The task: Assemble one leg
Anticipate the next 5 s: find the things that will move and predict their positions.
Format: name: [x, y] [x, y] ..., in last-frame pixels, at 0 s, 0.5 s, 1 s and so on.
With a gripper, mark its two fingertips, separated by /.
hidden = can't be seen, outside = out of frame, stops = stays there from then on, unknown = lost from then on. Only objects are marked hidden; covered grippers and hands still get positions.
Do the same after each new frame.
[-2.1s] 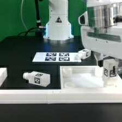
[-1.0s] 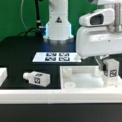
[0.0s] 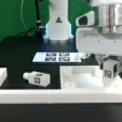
gripper: [106, 71]/[116, 72] [104, 70]/[116, 73] [104, 68]/outside [106, 70]/outside [110, 69]/[120, 68] [106, 69]/[117, 70] [106, 68]/[113, 71] [103, 67]/[120, 72] [106, 69]/outside [105, 71]/outside [109, 71]/[121, 70]

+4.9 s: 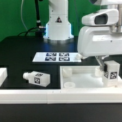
gripper: [107, 71]/outside [109, 71]/[119, 71] [106, 71]/[116, 72] [106, 70]/[114, 72] [107, 70]/[112, 73] [109, 70]/[111, 73] [107, 69]/[113, 74] [108, 67]/outside [104, 70]/outside [105, 71]/outside [109, 71]/[119, 73]

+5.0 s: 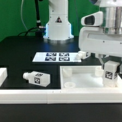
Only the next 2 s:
white tagged table leg: [111, 74] [110, 74] [109, 74] [106, 74] [106, 75]
white square tabletop: [90, 80] [90, 80] [89, 79] [86, 78] [87, 79]
gripper: [109, 71]/[119, 73] [111, 71]/[117, 74] [113, 70]/[115, 74] [113, 71]/[111, 75] [117, 63]/[116, 69]

